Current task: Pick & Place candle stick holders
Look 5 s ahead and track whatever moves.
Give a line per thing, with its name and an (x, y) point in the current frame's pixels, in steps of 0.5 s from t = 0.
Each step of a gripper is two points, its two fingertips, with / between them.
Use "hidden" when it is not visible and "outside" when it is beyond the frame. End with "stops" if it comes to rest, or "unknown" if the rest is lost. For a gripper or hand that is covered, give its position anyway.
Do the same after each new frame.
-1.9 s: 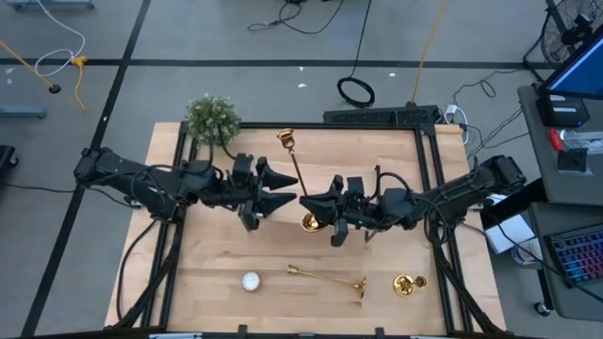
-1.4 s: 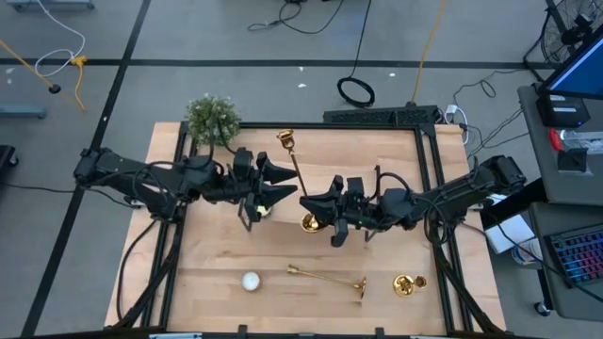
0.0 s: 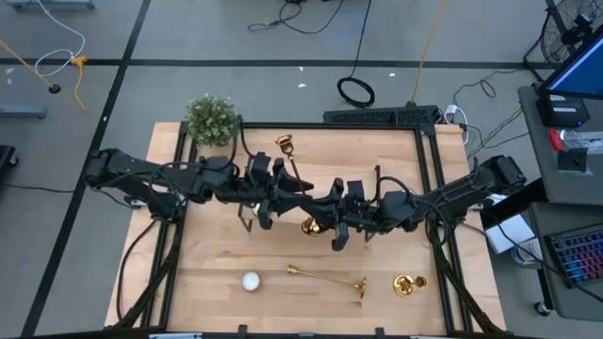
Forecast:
tall gold candlestick holder: (299, 186) (300, 184) (300, 186) (292, 180) (280, 164) (268, 147) (271, 147) (266, 146) stops
robot's left gripper: (314, 186)/(312, 196) (313, 191)/(313, 193) (314, 194)/(314, 195) (302, 186)/(302, 187) (288, 170)/(288, 171) (274, 149)/(275, 149) (275, 147)/(275, 147) (269, 144)/(270, 144) (267, 152)/(267, 152) stops
robot's right gripper: (301, 203)/(301, 202) (301, 202)/(301, 201) (300, 205)/(301, 198) (299, 209)/(301, 197) (299, 208)/(301, 195) (307, 202)/(307, 189) (327, 195)/(325, 181) (327, 198)/(325, 184) stops

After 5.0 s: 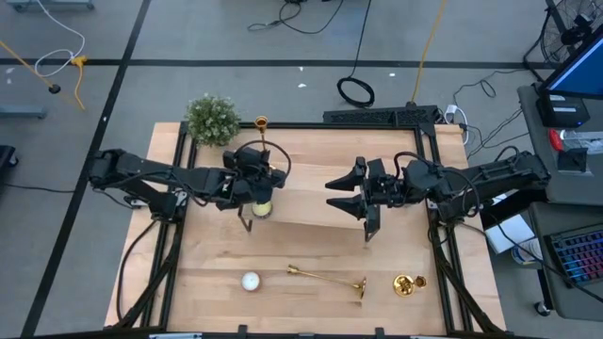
robot's left gripper: (268, 150)/(269, 151) (269, 151)/(270, 152) (268, 148)/(269, 149) (268, 149)/(271, 150) (269, 150)/(270, 151) (267, 152)/(274, 154) (264, 152)/(271, 155) (263, 156)/(274, 160) (257, 161)/(276, 170) (253, 203)/(262, 214) (233, 245)/(236, 255)
robot's right gripper: (326, 200)/(325, 186) (326, 200)/(325, 187) (326, 201)/(325, 187) (326, 201)/(325, 187) (326, 201)/(325, 187) (326, 201)/(325, 187) (326, 201)/(325, 187) (326, 200)/(325, 186) (325, 198)/(325, 184) (325, 200)/(325, 186) (324, 233)/(325, 224)

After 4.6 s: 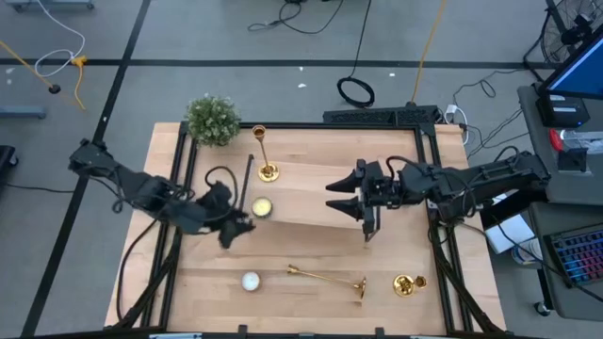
robot's left gripper: (251, 216)/(257, 227) (232, 246)/(234, 255) (230, 251)/(231, 258) (232, 256)/(233, 262) (228, 256)/(229, 262) (231, 251)/(233, 257) (232, 249)/(234, 255) (232, 250)/(235, 255) (247, 243)/(250, 247) (254, 238)/(258, 241) (255, 236)/(259, 240)
robot's right gripper: (326, 203)/(325, 189) (324, 242)/(325, 235) (325, 267)/(325, 267) (345, 306)/(344, 306) (403, 291)/(403, 291) (405, 239)/(405, 239) (405, 208)/(405, 208) (415, 195)/(415, 195) (411, 200)/(411, 200) (411, 204)/(412, 204) (410, 197)/(419, 189)

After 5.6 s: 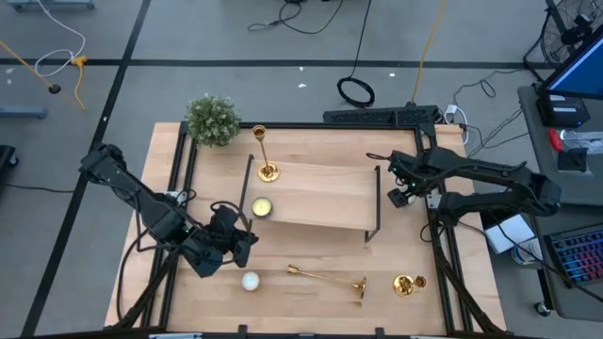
robot's left gripper: (256, 236)/(260, 239) (270, 249)/(273, 253) (273, 270)/(272, 275) (273, 268)/(273, 274) stops

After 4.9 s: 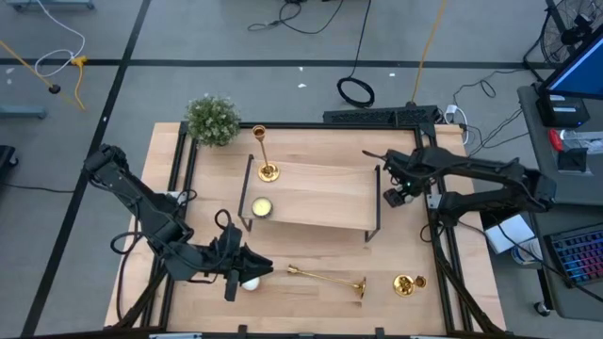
white candle in patterned tin: (406, 195) hidden hidden hidden (379, 196) (346, 193) (327, 198) (322, 193) (321, 189) (321, 182) (321, 178)
robot's left gripper: (274, 264)/(274, 270) (274, 264)/(274, 270) (273, 264)/(274, 269) (276, 259)/(276, 265) (276, 259)/(277, 264) (282, 244)/(283, 250) (293, 228)/(295, 236) (292, 219)/(295, 227) (296, 196)/(302, 216) (307, 174)/(314, 201) (314, 168)/(323, 196)
robot's right gripper: (398, 202)/(413, 194) (409, 194)/(423, 183) (404, 192)/(418, 183) (402, 199)/(413, 190) (372, 210)/(377, 203) (342, 202)/(340, 200) (321, 207)/(324, 202) (316, 202)/(320, 197) (314, 199)/(319, 194) (311, 188)/(319, 184) (311, 185)/(319, 181)

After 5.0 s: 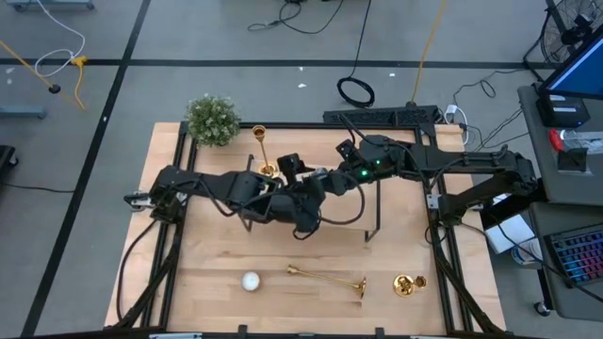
white candle in patterned tin: (321, 178) hidden hidden hidden hidden hidden hidden (293, 214) (286, 224) (288, 228) (299, 223)
robot's left gripper: (314, 168)/(323, 196) (316, 165)/(324, 193) (318, 169)/(325, 196) (323, 173)/(329, 198) (321, 175)/(329, 197) (314, 181)/(323, 203) (306, 183)/(316, 204) (295, 190)/(307, 210) (281, 207)/(299, 224) (288, 232)/(306, 244) (298, 207)/(318, 219)
robot's right gripper: (311, 185)/(319, 181) (311, 186)/(319, 182) (311, 188)/(318, 183) (311, 189)/(319, 184) (311, 189)/(319, 183) (311, 192)/(318, 186) (310, 192)/(314, 187) (313, 186)/(316, 181) (325, 183)/(325, 178) (333, 210)/(330, 203) (341, 220)/(335, 211)

